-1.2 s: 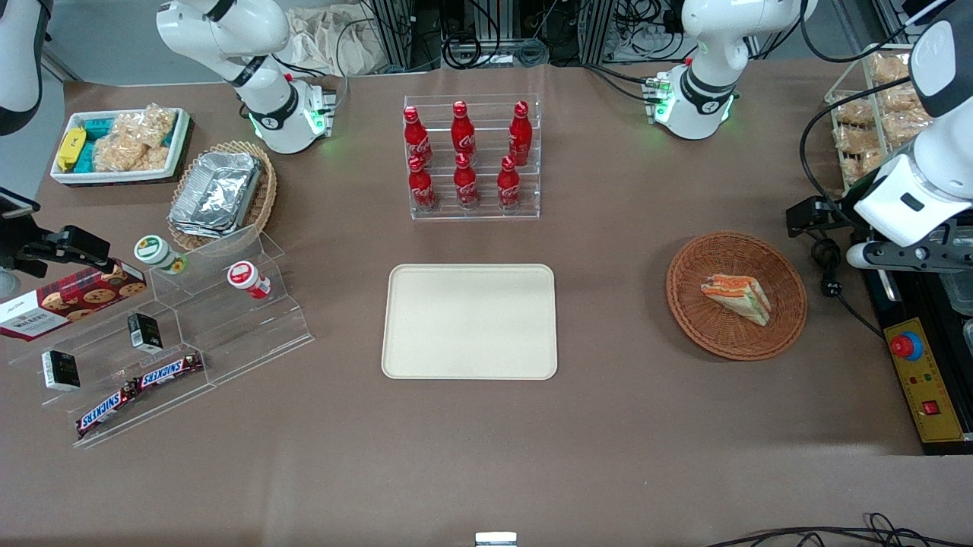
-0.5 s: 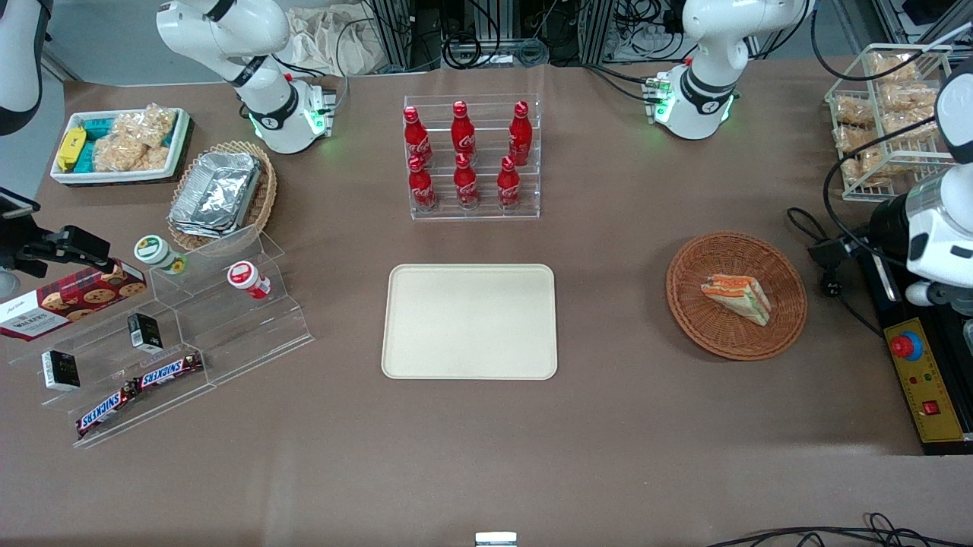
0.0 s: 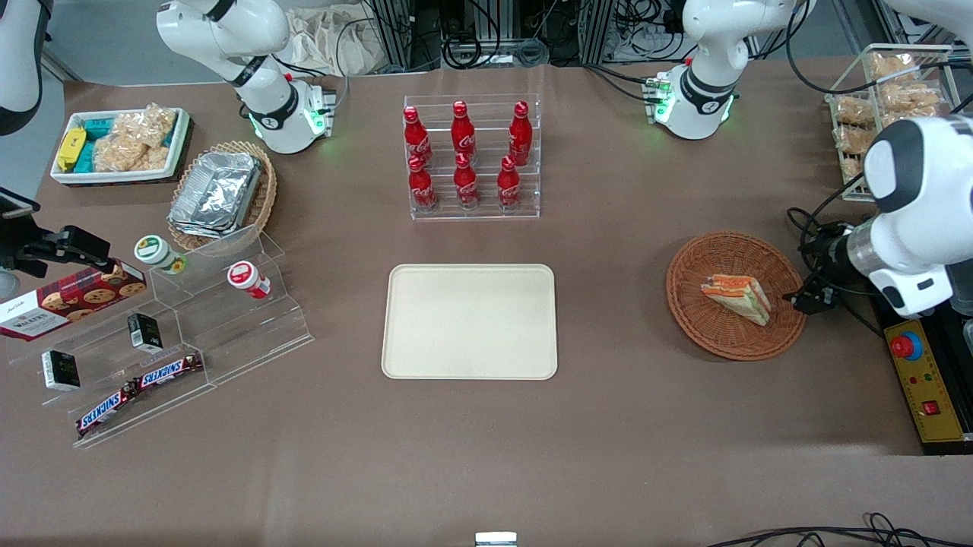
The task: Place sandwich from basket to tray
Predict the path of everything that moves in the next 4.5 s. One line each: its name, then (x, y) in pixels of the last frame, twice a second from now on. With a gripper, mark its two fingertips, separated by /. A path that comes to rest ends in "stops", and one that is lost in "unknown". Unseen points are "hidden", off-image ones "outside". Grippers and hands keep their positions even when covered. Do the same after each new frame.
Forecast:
wrapped triangular sandwich: (737, 296) (737, 296) (737, 296) (742, 297) (746, 298) (713, 310) hidden hidden hidden hidden
right gripper: (792, 301)/(800, 273) (771, 313)/(772, 283) (755, 313)/(758, 284) (755, 312)/(758, 286) (759, 310)/(762, 287) (724, 315)/(727, 293) (617, 321)/(613, 298) (526, 327)/(515, 303) (522, 332)/(509, 305) (520, 336)/(505, 307)

